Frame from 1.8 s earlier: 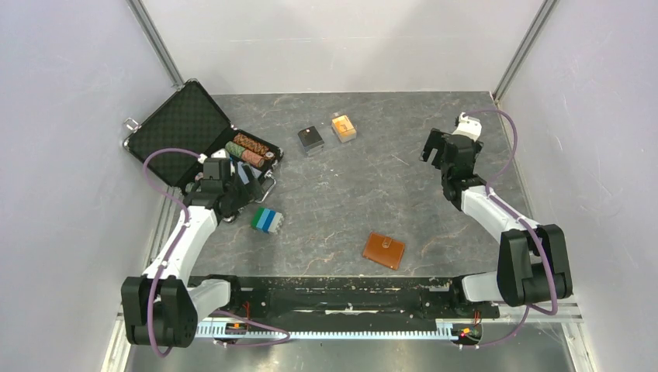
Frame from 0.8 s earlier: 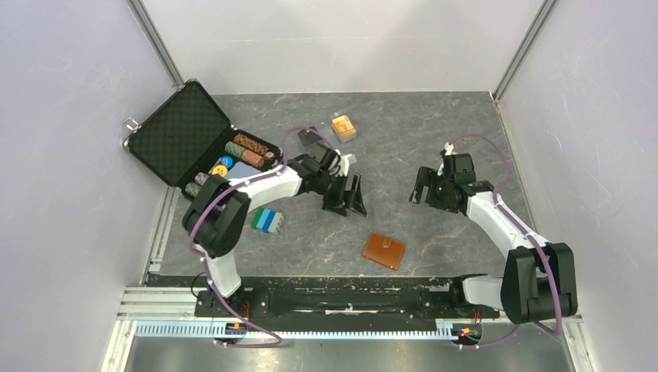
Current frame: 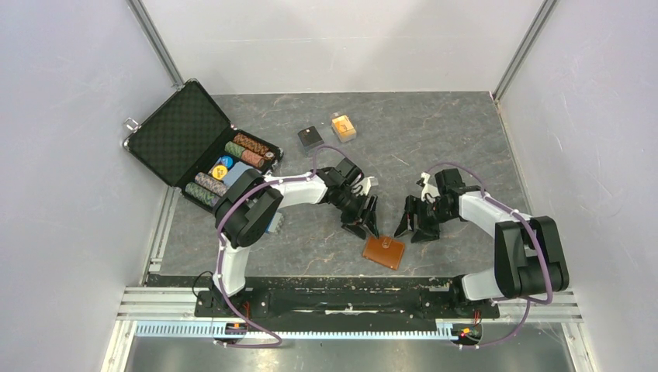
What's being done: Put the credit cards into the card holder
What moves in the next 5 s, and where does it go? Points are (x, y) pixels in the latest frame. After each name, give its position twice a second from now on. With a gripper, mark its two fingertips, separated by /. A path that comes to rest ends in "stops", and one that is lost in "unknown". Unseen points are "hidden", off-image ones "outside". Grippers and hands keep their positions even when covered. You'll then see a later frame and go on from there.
brown leather card holder: (383, 251) (383, 251) (380, 249) (372, 225) (361, 199) (357, 172) (359, 157) (357, 171) (358, 195) (358, 200) (357, 202)
robot's left gripper: (366, 237)/(378, 237) (362, 240)/(374, 241) (368, 241)/(374, 241) (358, 211)/(358, 211) (348, 194)/(348, 194) (341, 167)/(341, 167) (342, 158)/(342, 158) (328, 166)/(341, 161) (346, 191)/(365, 197) (345, 194)/(358, 200) (346, 195)/(355, 198)
robot's right gripper: (395, 235)/(410, 240) (401, 249)/(416, 253) (391, 253)/(397, 257) (379, 221)/(386, 223) (372, 196)/(386, 199) (366, 175)/(376, 182) (359, 167)/(359, 168) (360, 174)/(360, 174) (360, 206)/(360, 206) stops

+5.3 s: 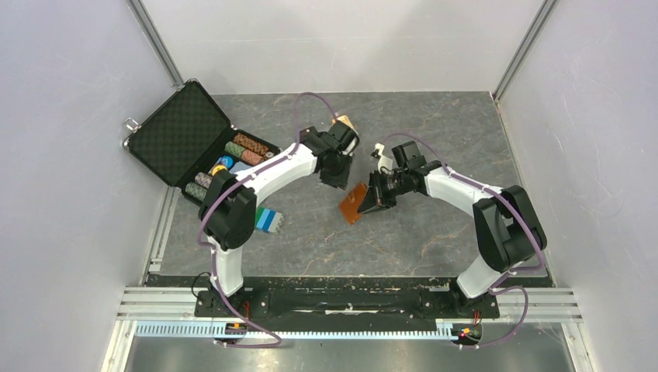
brown leather card holder: (356, 203) (355, 212) (356, 213) (357, 214) (356, 215) stops
robot's left gripper: (338, 186)/(344, 187) (332, 183)/(344, 185) (350, 203)/(360, 207) (350, 206)/(356, 208) (331, 201)/(339, 203) (324, 201)/(340, 201) (337, 203)/(353, 205) (343, 210)/(351, 212) (344, 212)/(350, 213) (337, 211)/(345, 212) (347, 210)/(350, 210)
robot's right gripper: (359, 212)/(359, 212) (359, 220)/(359, 220) (360, 221)/(360, 221) stops

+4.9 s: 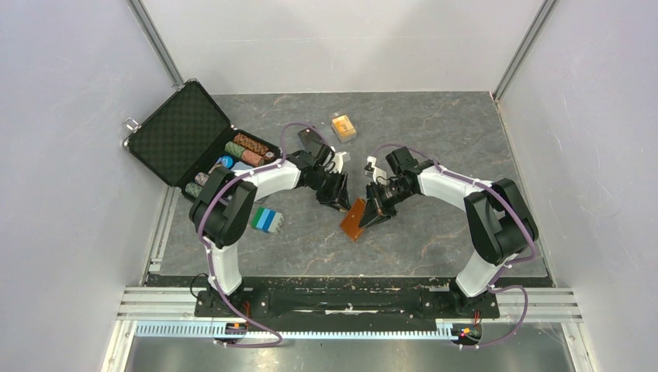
brown leather card holder: (356, 219) (359, 204) (366, 174) (354, 188) (359, 192) (351, 192) (360, 185) (358, 185) (358, 187) (359, 188) (361, 192)
robot's left gripper: (344, 210)/(351, 210) (349, 204)/(349, 204) (349, 166)/(349, 166) (342, 169)/(342, 169) (348, 171)/(348, 171) (353, 168)/(353, 168) (323, 174)/(339, 172) (337, 183)/(346, 176) (338, 185)/(347, 178) (342, 193)/(348, 189) (351, 178)/(357, 171)
robot's right gripper: (360, 226)/(360, 226) (356, 219)/(361, 220) (361, 172)/(374, 168) (360, 164)/(372, 155) (349, 186)/(358, 175) (356, 175)/(356, 175) (365, 168)/(365, 168) (363, 170)/(363, 170) (362, 170)/(362, 170) (363, 171)/(363, 171) (364, 176)/(364, 176)

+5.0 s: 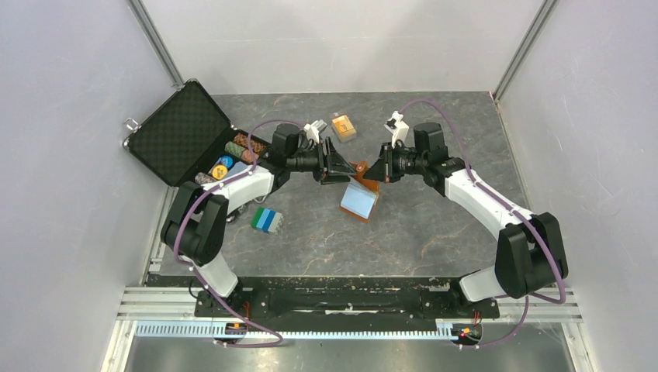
robot's left gripper: (350, 179)/(357, 173) (357, 169)/(359, 166) (354, 183)/(360, 180) (332, 203)/(343, 201) (342, 207)/(351, 204) (351, 201)/(357, 199) (362, 183)/(367, 180) (348, 187)/(356, 187) (341, 186)/(354, 187) (344, 194)/(356, 195) (347, 187)/(356, 186)

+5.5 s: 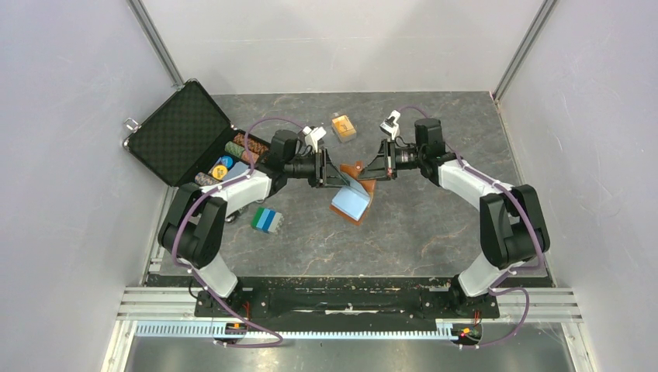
brown leather card holder: (354, 193) (350, 198) (349, 202) (344, 207) (347, 208) (348, 207) (345, 200) (344, 193) (347, 184) (351, 173) (354, 168)
robot's left gripper: (346, 185)/(350, 183) (342, 188)/(348, 186) (339, 183)/(348, 182) (341, 180)/(347, 180) (344, 185)/(344, 185) (345, 181)/(345, 181) (341, 175)/(341, 175) (340, 169)/(340, 169) (337, 166)/(341, 162) (328, 172)/(336, 165) (352, 179)/(352, 179)
robot's right gripper: (357, 179)/(357, 179) (354, 183)/(354, 183) (352, 184)/(352, 184) (347, 188)/(348, 188) (346, 191)/(346, 191) (350, 186)/(350, 186) (361, 177)/(365, 181) (357, 184)/(361, 188) (352, 180)/(352, 180) (363, 165)/(363, 165) (364, 164)/(364, 165)

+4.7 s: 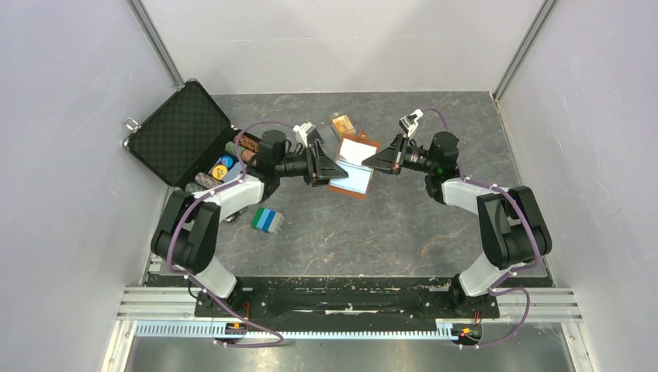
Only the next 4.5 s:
brown leather card holder: (354, 166) (355, 170) (353, 185) (358, 190) (373, 197) (386, 201) (389, 207) stops
robot's left gripper: (341, 180)/(347, 175) (352, 181)/(352, 181) (349, 195)/(349, 195) (339, 197)/(352, 192) (327, 175)/(346, 171) (328, 173)/(347, 170) (333, 165)/(352, 160) (319, 159)/(340, 151) (300, 165)/(321, 154) (314, 161)/(329, 153)
robot's right gripper: (363, 163)/(363, 163) (364, 161)/(370, 164) (367, 175)/(369, 176) (369, 176)/(369, 176) (390, 195)/(390, 195) (404, 205)/(404, 205) (404, 210)/(411, 216) (408, 191)/(427, 201) (399, 156)/(419, 163) (387, 166)/(391, 166)

